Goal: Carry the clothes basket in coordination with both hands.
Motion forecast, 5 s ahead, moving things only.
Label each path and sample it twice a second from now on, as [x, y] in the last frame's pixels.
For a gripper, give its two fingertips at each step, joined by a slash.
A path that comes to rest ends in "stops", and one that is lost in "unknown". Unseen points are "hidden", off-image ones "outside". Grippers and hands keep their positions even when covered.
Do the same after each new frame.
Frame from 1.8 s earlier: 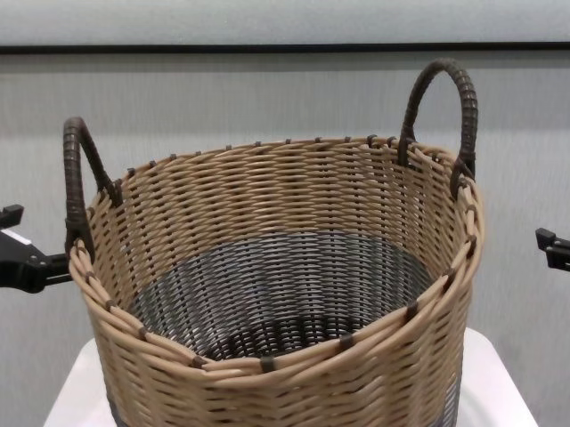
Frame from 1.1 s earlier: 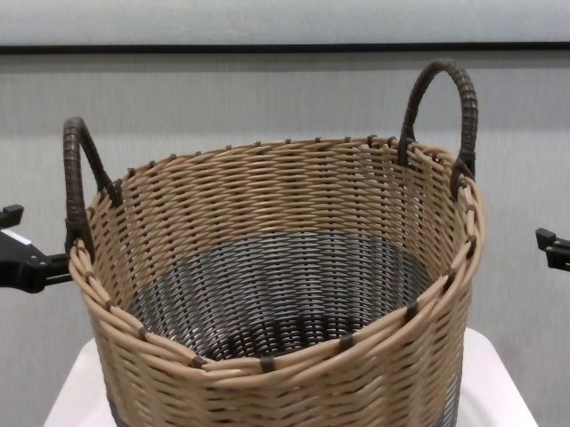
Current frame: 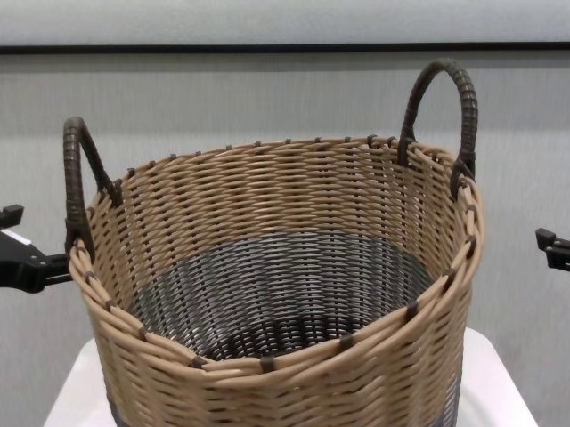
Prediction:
robot's left gripper: [20, 195]/[86, 231] [6, 204]/[74, 238] outside/[36, 236] outside/[35, 180] [4, 108]/[74, 141] outside/[46, 146] outside outside outside/[29, 150] outside/[61, 155] [29, 135]/[88, 157]
robot's right gripper: [535, 234]/outside [527, 234]/outside [519, 217]/outside [544, 169]/outside [557, 144]/outside [550, 150]/outside [539, 150]/outside [534, 116]/outside [511, 94]/[568, 76] [476, 100]/[534, 81] [463, 110]/[520, 91]

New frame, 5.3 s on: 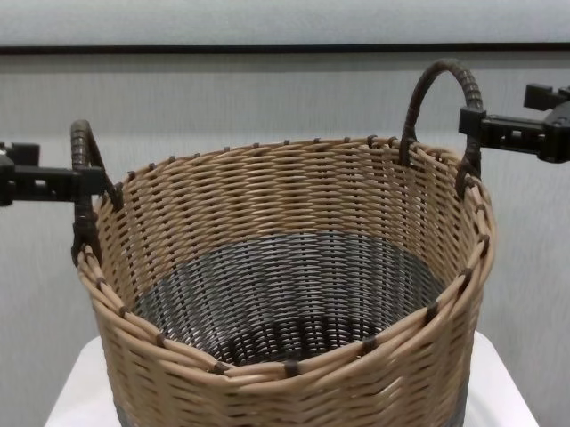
robot's left gripper: [43, 144]/[100, 164] [61, 153]/[118, 170] [68, 145]/[126, 162] [72, 138]/[130, 157] [79, 137]/[137, 156] stops
robot's right gripper: [459, 110]/[517, 92] [452, 109]/[509, 92] [441, 114]/[498, 97] [423, 125]/[480, 108] [408, 126]/[464, 110] [401, 119]/[457, 103] [398, 116]/[453, 100] [398, 112]/[454, 98] [401, 108]/[458, 95] [400, 109]/[456, 96] [403, 109]/[451, 97]

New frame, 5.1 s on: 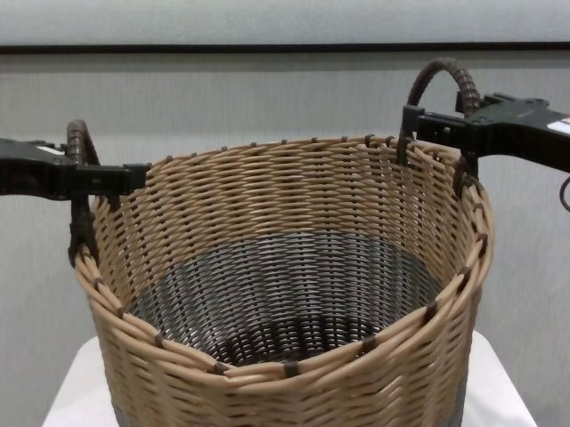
wicker clothes basket: [288, 291] [288, 291] [287, 291] [286, 291] [284, 290] [281, 290] [280, 285] [276, 270] [255, 244] [246, 234] [237, 223]
robot's left gripper: [82, 137]/[139, 156] [82, 137]/[139, 156] [83, 137]/[139, 156] [88, 139]/[135, 154] [97, 142]/[124, 150] [103, 145]/[111, 148] [102, 143]/[104, 144] [92, 108]/[93, 109] [65, 32]/[67, 32] outside outside
robot's right gripper: [405, 108]/[449, 98] [416, 107]/[440, 101] [427, 106]/[435, 104] [431, 106]/[434, 105] [431, 105]/[434, 105] [431, 105]/[434, 105] [433, 100]/[436, 99] [435, 73]/[438, 72] [428, 33]/[431, 32] [427, 2]/[431, 1] [434, 6]/[437, 5]

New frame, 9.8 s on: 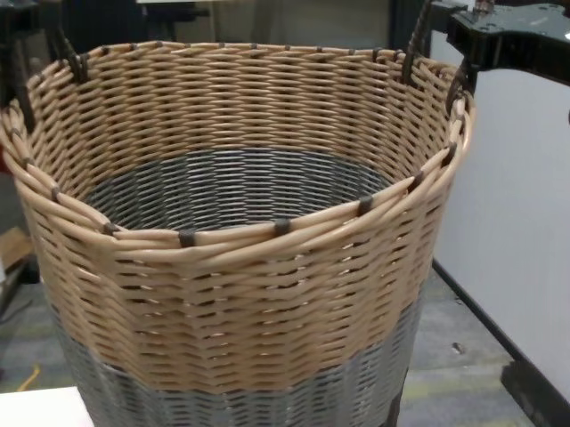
wicker clothes basket: [236, 223] [236, 223] [236, 225] [215, 235] [195, 262] [174, 281] [159, 287] [159, 297] [158, 319] [146, 332] [139, 330]
robot's left gripper: outside outside outside [38, 13]/[40, 14] [19, 50]/[20, 51] [9, 73]/[11, 74] [5, 88]/[7, 89] [11, 116]/[13, 117] [7, 155]/[9, 155] outside outside
robot's right gripper: [433, 7]/[437, 6] [433, 7]/[437, 6] [428, 16]/[431, 16] [405, 45]/[408, 44] [369, 84]/[372, 82] [335, 110]/[339, 108] [319, 133]/[323, 131] [309, 151]/[312, 149] [297, 167]/[300, 166] [280, 180]/[284, 178] [266, 187]/[270, 186]

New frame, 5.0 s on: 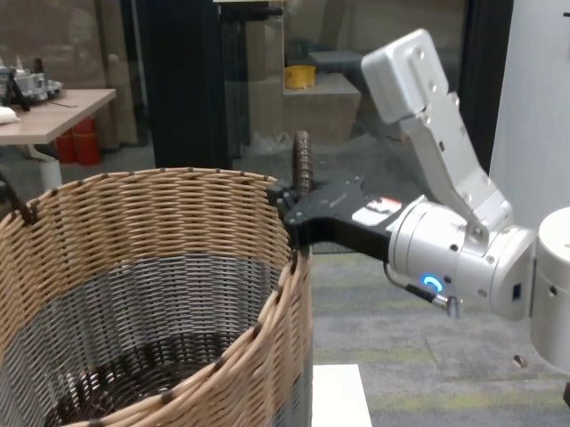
wicker clothes basket: [139, 330] [144, 337] [147, 337] [147, 337] [146, 335] [145, 334] [137, 331] [126, 332] [117, 336] stops
robot's left gripper: outside [14, 191]/[15, 192] [14, 192]/[16, 193] [14, 190]/[19, 193] [9, 185]/[30, 195] outside/[41, 196] outside/[39, 176] outside/[36, 177] outside/[33, 194] outside/[26, 214] outside
robot's right gripper: [266, 187]/[270, 186] [265, 193]/[269, 191] [266, 192]/[269, 190] [265, 192]/[270, 190] [256, 195]/[273, 186] [243, 199]/[282, 180] [246, 190]/[301, 162] [254, 175]/[313, 146] [255, 175]/[314, 146] stops

